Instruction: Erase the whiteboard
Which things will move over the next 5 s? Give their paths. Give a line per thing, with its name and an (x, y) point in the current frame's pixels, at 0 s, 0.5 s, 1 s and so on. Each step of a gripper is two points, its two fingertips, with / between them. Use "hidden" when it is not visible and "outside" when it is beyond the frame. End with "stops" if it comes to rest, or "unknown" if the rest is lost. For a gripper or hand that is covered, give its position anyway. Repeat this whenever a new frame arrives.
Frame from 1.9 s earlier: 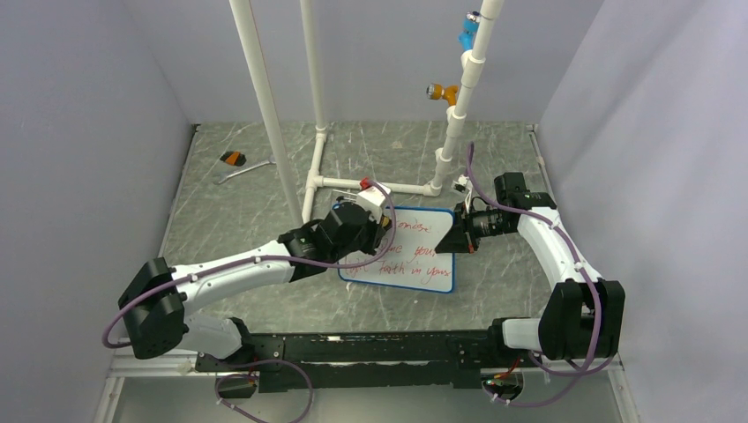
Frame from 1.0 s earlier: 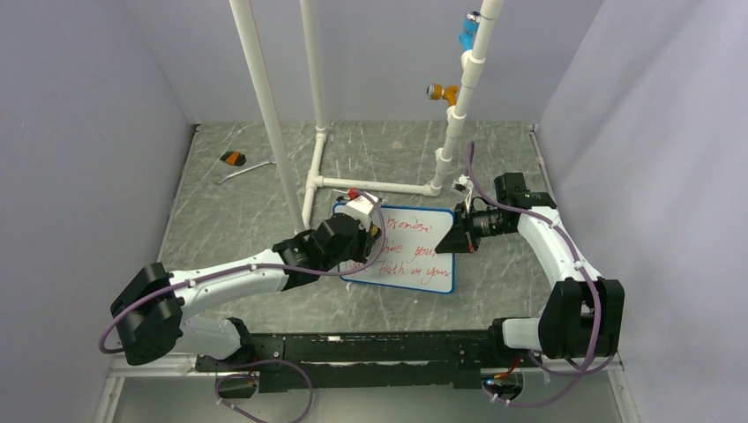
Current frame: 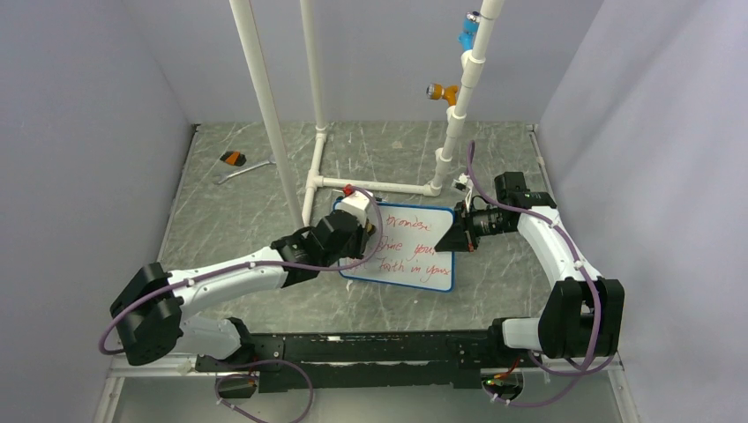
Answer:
yellow and black eraser: (369, 229) (376, 239) (375, 233) (379, 230) (371, 222) (375, 223) (380, 224) (387, 231) (385, 227) (380, 220) (379, 217)
robot's left gripper: (365, 235)/(366, 235) (372, 247)/(372, 247) (363, 230)/(364, 230) (379, 239)/(379, 240) (378, 239)/(379, 239) (371, 228)/(372, 228) (380, 233)/(380, 234) (376, 230)/(376, 231) (381, 233)/(381, 233) (383, 235)/(384, 236) (374, 223)/(374, 223)

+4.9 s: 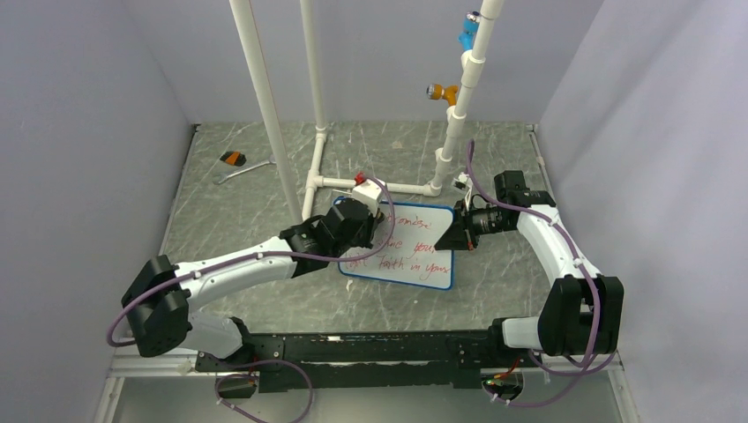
yellow and black eraser: (378, 216) (391, 224) (381, 213) (387, 217) (393, 223) (390, 217) (382, 211) (377, 208) (387, 216) stops
robot's left gripper: (374, 223)/(374, 223) (387, 232)/(387, 232) (377, 221)/(378, 221) (388, 233)/(389, 233) (383, 225)/(384, 225) (386, 226)/(387, 226) (392, 231)/(393, 231) (376, 218)/(376, 218) (391, 231)/(391, 231) (385, 224)/(386, 224) (378, 216)/(379, 216)

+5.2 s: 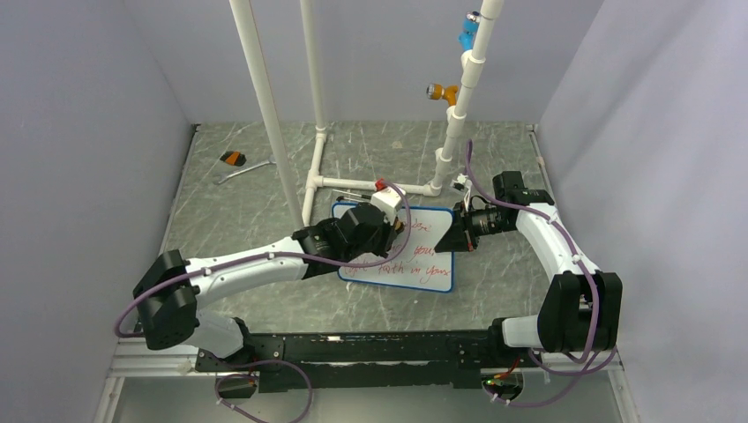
yellow and black eraser: (397, 226) (390, 217) (395, 235) (376, 230) (383, 241) (370, 224) (395, 232) (403, 222) (403, 217) (401, 215) (408, 225)
robot's left gripper: (393, 233)/(393, 233) (387, 225)/(387, 226) (392, 243)/(392, 243) (373, 239)/(374, 239) (385, 253)/(385, 253) (367, 231)/(367, 232) (391, 240)/(392, 241) (393, 228)/(394, 228) (397, 222)/(397, 222) (394, 220)/(394, 221) (402, 229)/(402, 229)

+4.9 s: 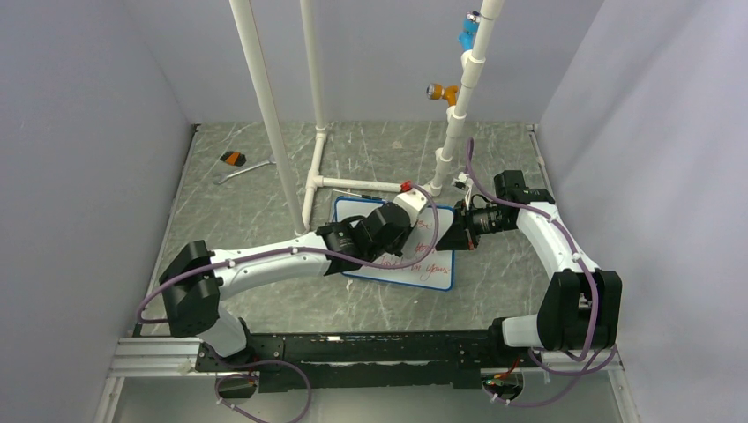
yellow and black eraser: (410, 227) (392, 213) (402, 226) (395, 219) (405, 227) (412, 226) (405, 216) (416, 229) (417, 224) (410, 215) (423, 234)
robot's left gripper: (403, 230)/(403, 230) (387, 220)/(388, 221) (399, 235)/(400, 235) (394, 231)/(394, 232) (396, 229)/(396, 229) (411, 236)/(411, 237) (399, 222)/(400, 222) (409, 234)/(409, 234) (411, 230)/(411, 230) (403, 221)/(403, 221) (419, 243)/(419, 244)

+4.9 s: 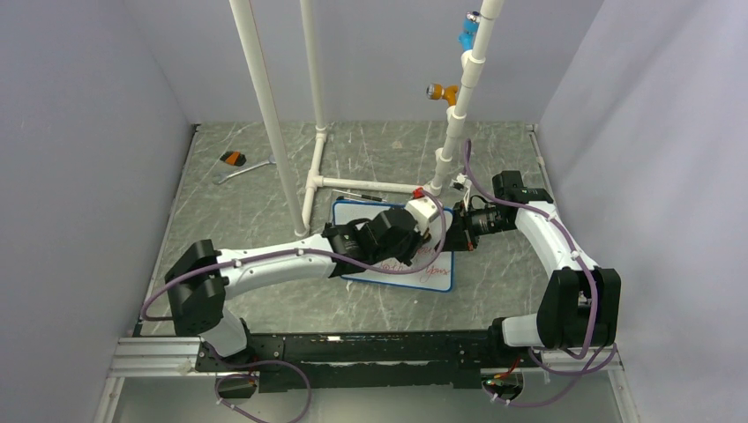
yellow and black eraser: (424, 236) (410, 214) (423, 231) (421, 225) (418, 218) (418, 216) (428, 236) (419, 221) (430, 228) (420, 214) (429, 221)
robot's left gripper: (418, 242)/(419, 242) (404, 221)/(405, 221) (417, 236)/(417, 237) (410, 224)/(410, 224) (429, 234)/(429, 235) (408, 219)/(409, 219) (422, 243)/(423, 243) (414, 229)/(414, 229) (429, 239)/(430, 239) (413, 217)/(414, 218) (429, 234)/(430, 234)

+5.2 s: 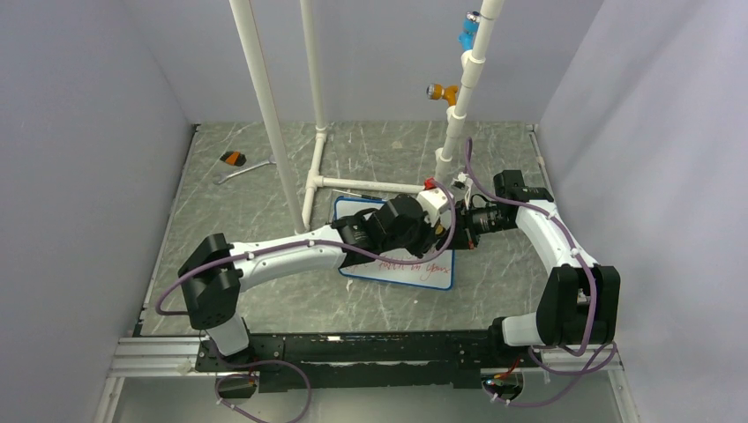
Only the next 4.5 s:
yellow and black eraser: (438, 230) (428, 219) (424, 216) (426, 217) (414, 214) (387, 215) (369, 218) (424, 210) (373, 216) (384, 220)
robot's left gripper: (433, 236)/(434, 237) (414, 216)/(415, 217) (430, 234)/(431, 234) (413, 217)/(413, 217) (424, 229)/(424, 229) (376, 229)/(377, 229) (365, 226)/(366, 226) (424, 218)/(424, 218) (368, 222)/(369, 222) (381, 228)/(381, 229)

